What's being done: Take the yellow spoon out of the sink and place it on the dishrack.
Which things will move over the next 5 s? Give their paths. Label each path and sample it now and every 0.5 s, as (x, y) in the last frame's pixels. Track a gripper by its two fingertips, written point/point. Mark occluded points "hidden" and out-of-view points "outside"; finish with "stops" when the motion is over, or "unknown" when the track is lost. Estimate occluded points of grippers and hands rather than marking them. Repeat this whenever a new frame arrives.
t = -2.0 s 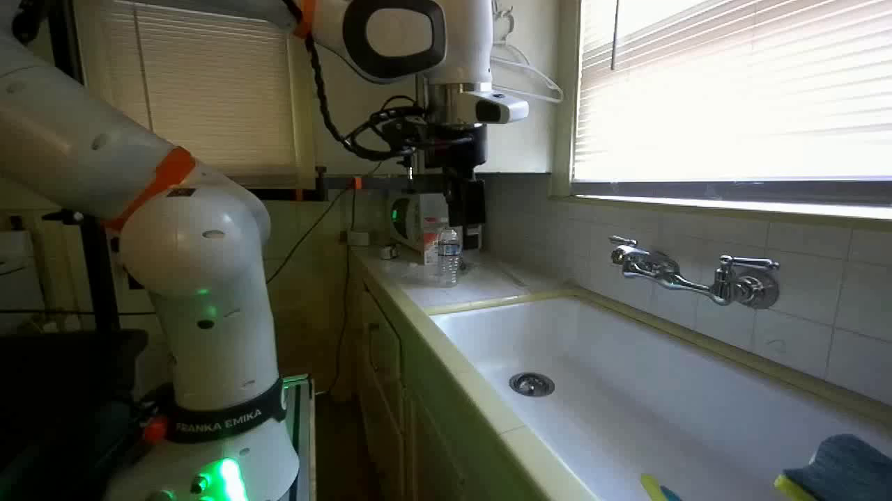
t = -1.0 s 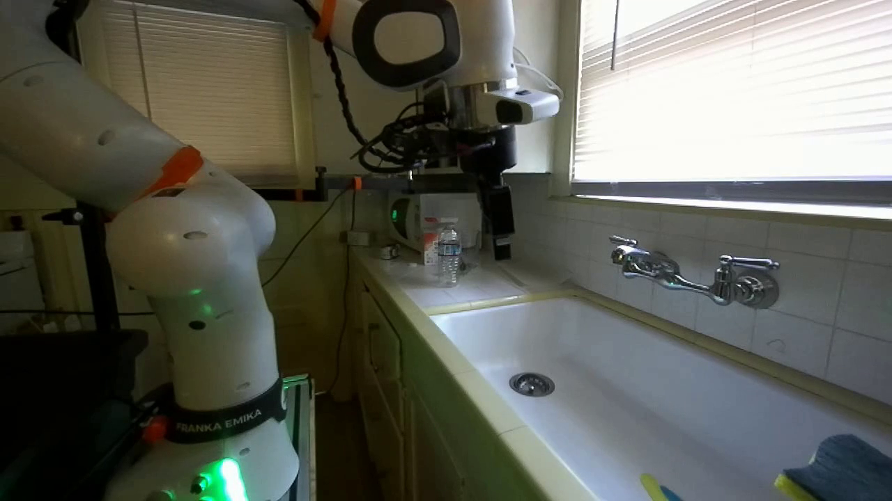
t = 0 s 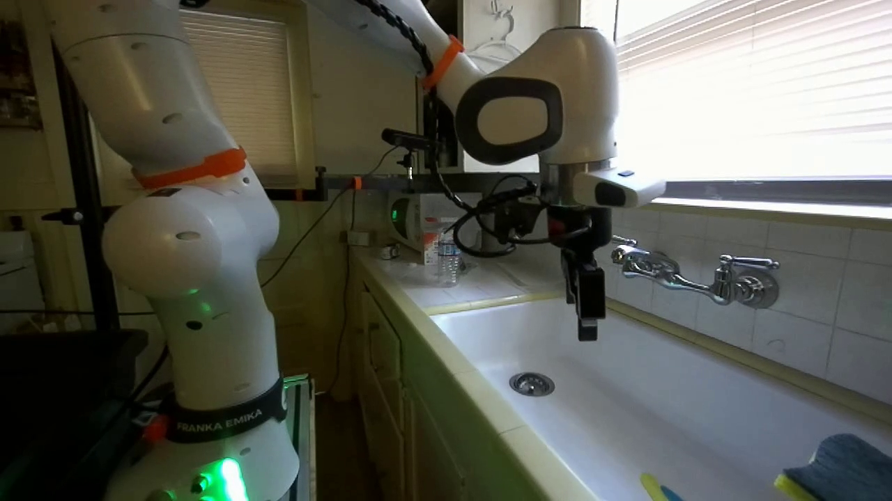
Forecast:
gripper: (587, 340)/(573, 306) (608, 400)/(596, 359) (616, 433)/(606, 388) (618, 440)/(615, 395) (631, 456)/(633, 411) (659, 487)/(659, 439) outside/(668, 465) outside/(662, 486) outside/(666, 492) outside/(668, 491) outside/(669, 494)

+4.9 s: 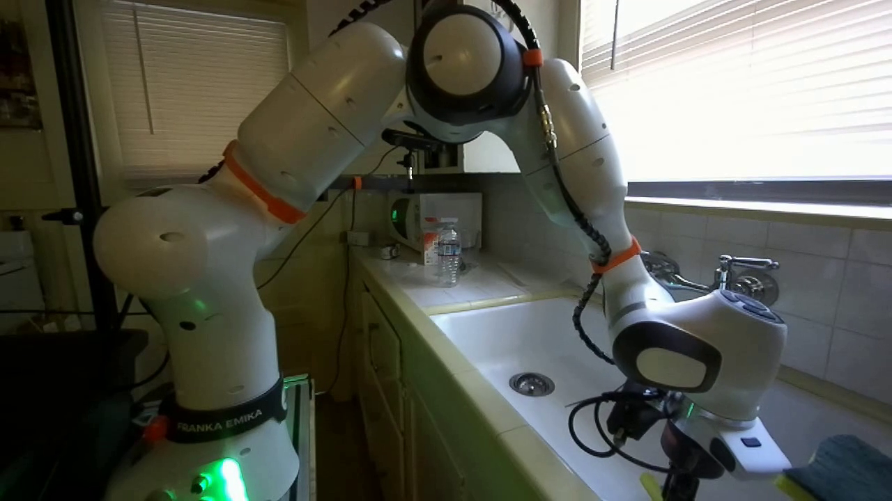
gripper: outside/(669, 495) outside/(679, 498) outside outside outside outside outside outside stops

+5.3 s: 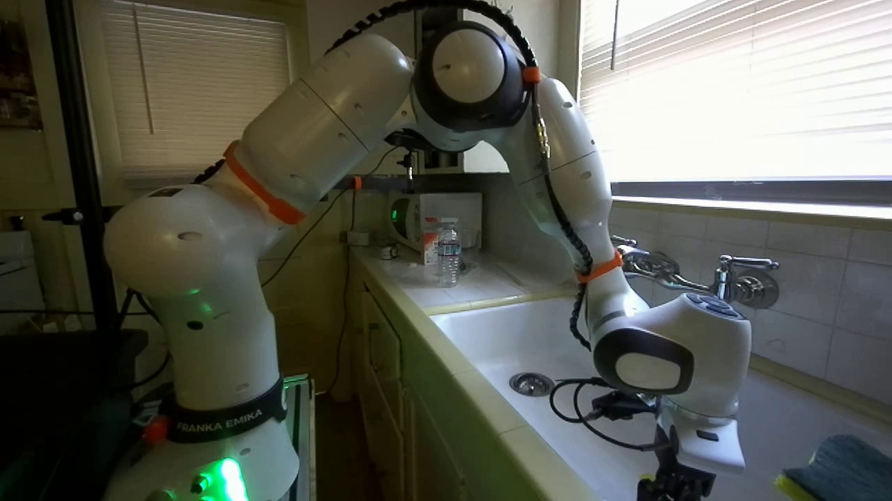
yellow spoon: hidden (649, 500) (656, 494) (664, 488) (668, 477) (668, 455) (683, 441) (710, 433) (742, 422) (774, 411) (801, 389)
gripper: outside outside outside outside (666, 485)/(671, 480) (660, 457)/(664, 452) (677, 443)/(682, 436) (701, 436)/(707, 429) (724, 426)/(730, 418) (762, 419)/(767, 410) (802, 393)/(807, 382)

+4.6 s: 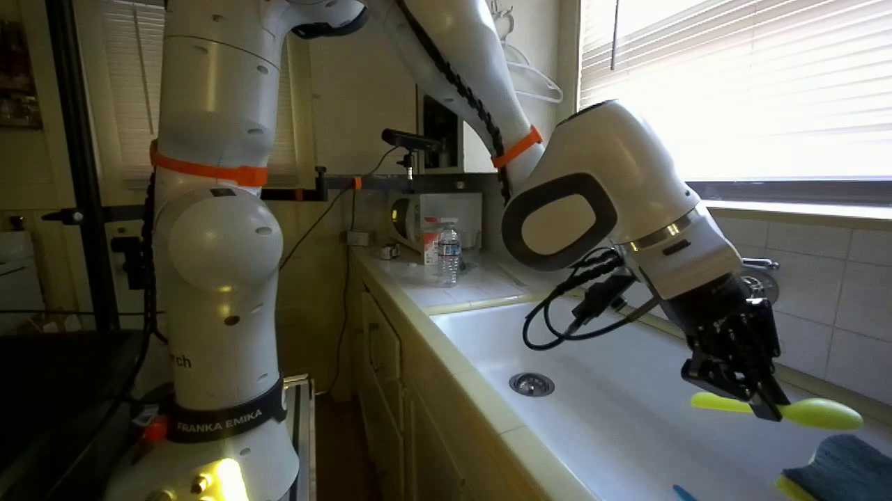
yellow spoon: (780, 409) (806, 384) (832, 359) (858, 335) (875, 307) (877, 289) (875, 289) hidden hidden hidden hidden
gripper: (768, 415)/(774, 406) (810, 387)/(815, 377) (840, 361)/(845, 350) (875, 345)/(882, 333) outside outside outside outside outside outside outside

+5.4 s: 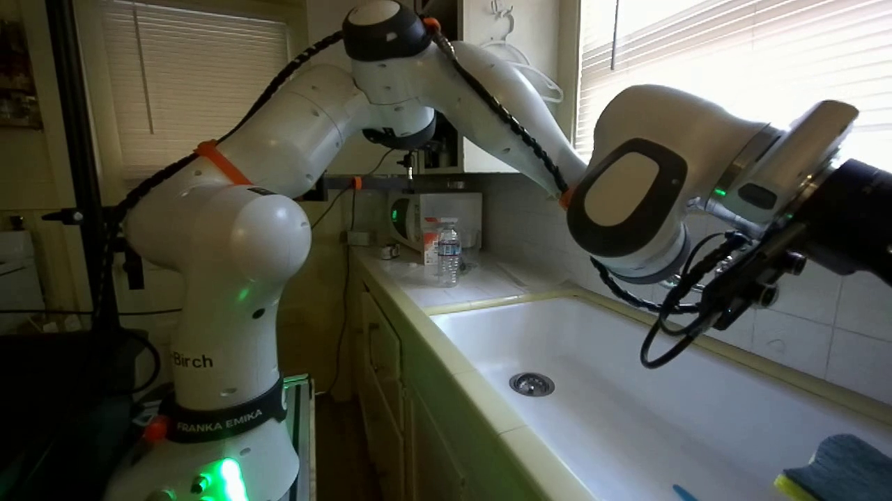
gripper: outside outside outside outside outside outside outside (835, 331)/(828, 293) (761, 326)/(755, 295) (696, 328)/(679, 300) (659, 331)/(632, 304)

